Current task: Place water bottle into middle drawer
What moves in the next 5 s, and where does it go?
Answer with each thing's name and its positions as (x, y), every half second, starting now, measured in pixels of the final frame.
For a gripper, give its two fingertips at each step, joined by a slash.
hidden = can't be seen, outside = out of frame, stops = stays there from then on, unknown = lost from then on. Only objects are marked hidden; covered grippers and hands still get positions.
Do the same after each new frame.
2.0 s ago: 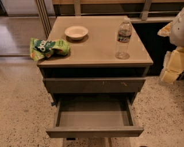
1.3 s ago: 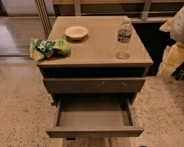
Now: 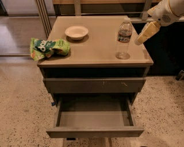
clear plastic water bottle: (124, 39) (124, 39) (124, 39) (124, 39) (124, 39) (124, 38) (123, 38) (124, 38) (124, 38) (125, 39) (128, 41)
robot gripper with yellow fingers: (137, 43)/(148, 12) (134, 41)/(144, 12) (131, 42)/(141, 16) (127, 45)/(137, 20) (122, 47)/(132, 23) (119, 45)/(127, 26) (118, 42)/(122, 32) (118, 42)/(123, 32) (119, 42)/(123, 32) (120, 43)/(125, 33) (123, 46)/(128, 33)

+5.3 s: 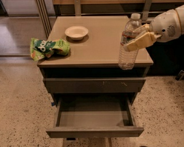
clear plastic water bottle: (130, 42) (129, 47) (129, 67) (128, 86) (127, 92) (123, 98) (113, 103) (112, 105) (109, 106) (106, 108) (105, 110)
robot gripper with yellow fingers: (125, 48)/(131, 33) (124, 53)/(130, 38) (123, 73)/(129, 57) (123, 92)/(128, 76) (122, 98)/(127, 82) (118, 104)/(123, 88) (108, 109)/(113, 95) (108, 110)/(112, 97) (105, 111)/(109, 98) (102, 112)/(106, 100) (101, 113)/(105, 102)

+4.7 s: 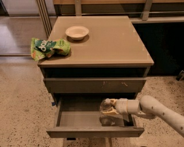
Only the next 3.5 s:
robot gripper with yellow fingers: (102, 112)/(106, 101) (101, 114)/(105, 102) (101, 115)/(104, 103) (101, 115)/(104, 104) (100, 115)/(104, 104) (100, 115)/(104, 104) (101, 115)/(105, 103) (103, 122)/(108, 98)

